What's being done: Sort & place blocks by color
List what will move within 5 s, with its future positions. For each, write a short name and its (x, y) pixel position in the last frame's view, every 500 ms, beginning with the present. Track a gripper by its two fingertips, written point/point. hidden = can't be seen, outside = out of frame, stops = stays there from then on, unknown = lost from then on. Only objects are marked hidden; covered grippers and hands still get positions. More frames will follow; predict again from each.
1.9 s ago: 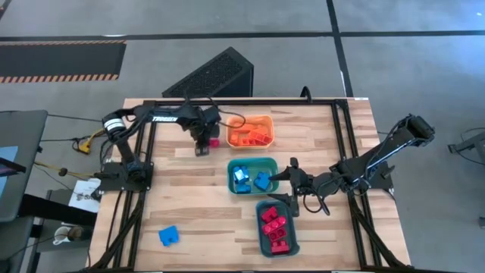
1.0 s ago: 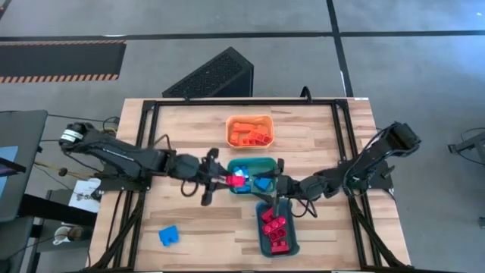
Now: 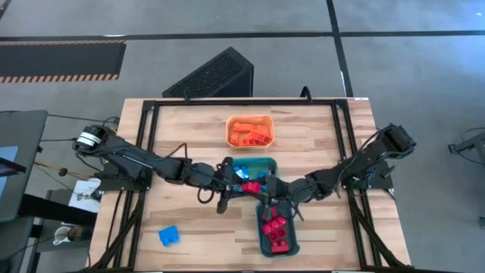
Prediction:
red block: (251, 187) (277, 224) (273, 237) (270, 243) stops
blue block: (169, 236) (169, 236) (169, 236) (169, 236) (169, 236) (170, 234) (172, 229) (180, 218) (211, 184) (228, 175) (242, 172)
robot's left gripper: (248, 188)/(247, 195) (224, 183)/(224, 205) (205, 197)/(207, 217) (181, 209)/(184, 228) (166, 217)/(171, 236) (167, 222)/(172, 242) (169, 221)/(174, 239) (179, 211)/(182, 222) (213, 176)/(215, 189) (243, 160)/(245, 172) (257, 160)/(260, 177)
robot's right gripper: (245, 192)/(246, 185) (273, 229)/(272, 220) (273, 240)/(272, 227) (266, 239)/(264, 223) (257, 235)/(254, 215) (256, 235)/(253, 212) (256, 235)/(253, 212) (253, 227)/(252, 205) (247, 218)/(246, 197) (253, 210)/(253, 190) (257, 209)/(257, 189)

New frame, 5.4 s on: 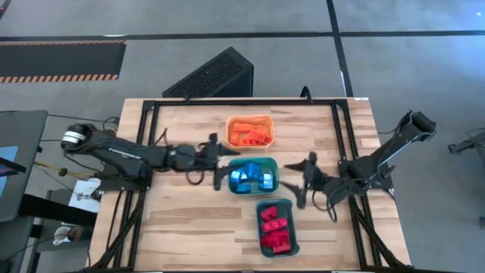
robot's left gripper: (241, 152)/(243, 164) (194, 157)/(194, 157) (180, 158)/(180, 158) (185, 167)/(185, 167) (185, 179)/(185, 179) stops
robot's right gripper: (278, 184)/(283, 168) (303, 169)/(304, 166) (323, 153)/(323, 153) (312, 165)/(312, 164) (308, 166)/(308, 165) stops

